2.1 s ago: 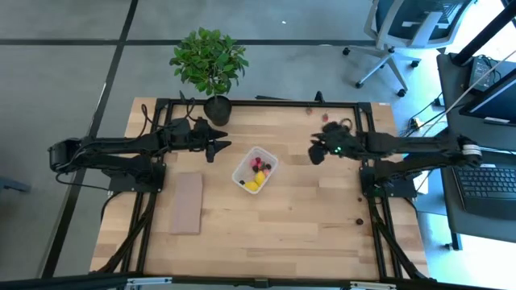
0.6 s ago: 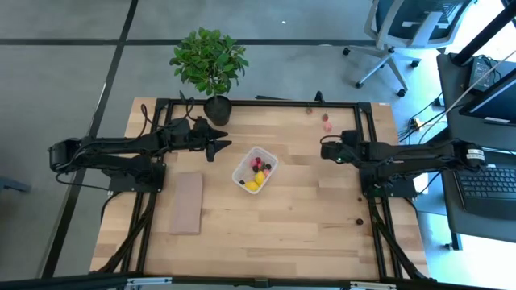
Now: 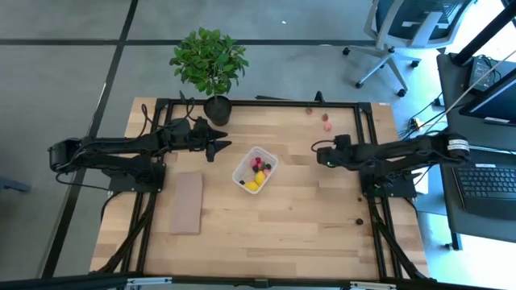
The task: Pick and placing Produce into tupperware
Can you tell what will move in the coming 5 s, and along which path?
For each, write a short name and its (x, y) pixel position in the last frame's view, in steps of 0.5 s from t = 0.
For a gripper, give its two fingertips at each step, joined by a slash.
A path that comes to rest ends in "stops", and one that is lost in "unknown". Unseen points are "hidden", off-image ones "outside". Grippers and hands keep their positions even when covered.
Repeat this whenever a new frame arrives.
robot's right gripper: (328, 149)/(340, 148) (325, 153)/(337, 152) (326, 154)/(338, 154) (327, 155)/(334, 154) (327, 154)/(334, 153) (327, 153)/(334, 152) (326, 152)/(334, 150) (329, 151)/(331, 151) (312, 150)/(314, 149) (270, 149)/(271, 148) (258, 165)/(259, 163)

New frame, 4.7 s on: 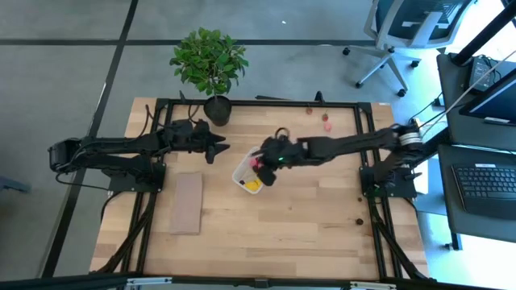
robot's right gripper: (259, 159)/(260, 157) (259, 167)/(259, 165) (258, 168)/(261, 163) (277, 178)/(281, 166) (323, 193)/(327, 181) (351, 196)/(353, 185) (350, 203)/(354, 193) (358, 205)/(361, 195) (360, 208)/(364, 199) (358, 208)/(362, 199) (358, 206)/(360, 201)

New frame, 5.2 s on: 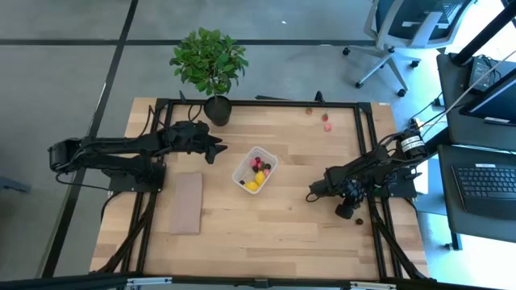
small dark berry: (360, 199) hidden hidden hidden hidden hidden (262, 163) stops
robot's right gripper: (358, 206)/(360, 201) (358, 205)/(359, 202) (352, 203)/(353, 201) (303, 196)/(304, 194) (263, 174)/(264, 172) (262, 170)/(264, 167) (262, 171)/(266, 162) (299, 193)/(301, 180) (347, 214)/(354, 204) (357, 224)/(362, 214) (357, 226)/(362, 216)

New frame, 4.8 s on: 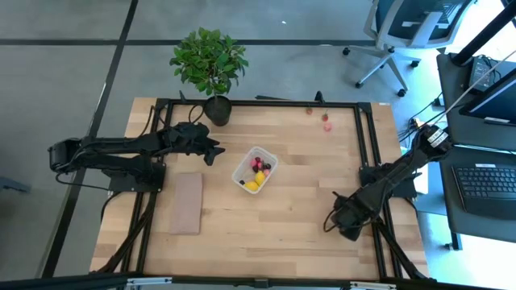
blackberry: (360, 222) (360, 222) hidden hidden hidden hidden hidden (245, 175) stops
robot's right gripper: (355, 228)/(360, 218) (359, 225)/(362, 218) (355, 228)/(357, 223) (292, 202)/(294, 197) (260, 150)/(262, 146) (255, 174)/(256, 170) (250, 178)/(252, 173) (250, 172)/(252, 166) (280, 137)/(283, 130) (299, 122)/(302, 115) (316, 131)/(322, 118)

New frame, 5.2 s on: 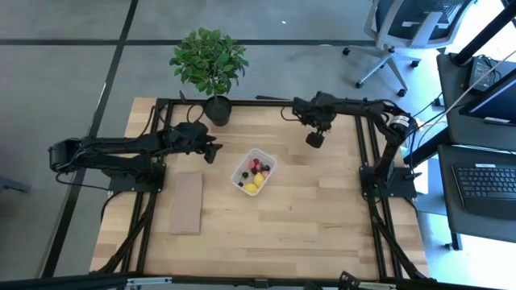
robot's right gripper: (320, 137)/(327, 124) (320, 140)/(328, 127) (319, 131)/(331, 123) (318, 132)/(330, 126) (319, 131)/(328, 127) (323, 130)/(328, 128) (308, 142)/(310, 141) (264, 148)/(265, 145) (247, 166)/(248, 163) (249, 175)/(250, 172) (248, 180)/(251, 172)

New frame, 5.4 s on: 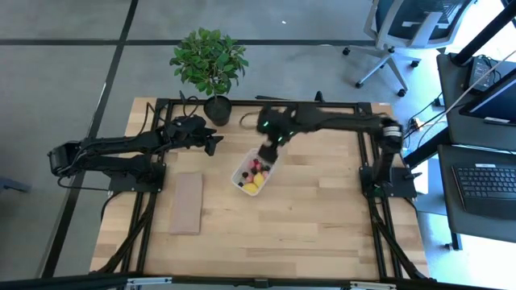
robot's right gripper: (260, 155)/(266, 145) (307, 100)/(321, 98) (326, 99)/(339, 102) (321, 106)/(333, 110) (321, 113)/(333, 116) (318, 117)/(330, 119) (318, 117)/(330, 118) (316, 117)/(328, 119) stops

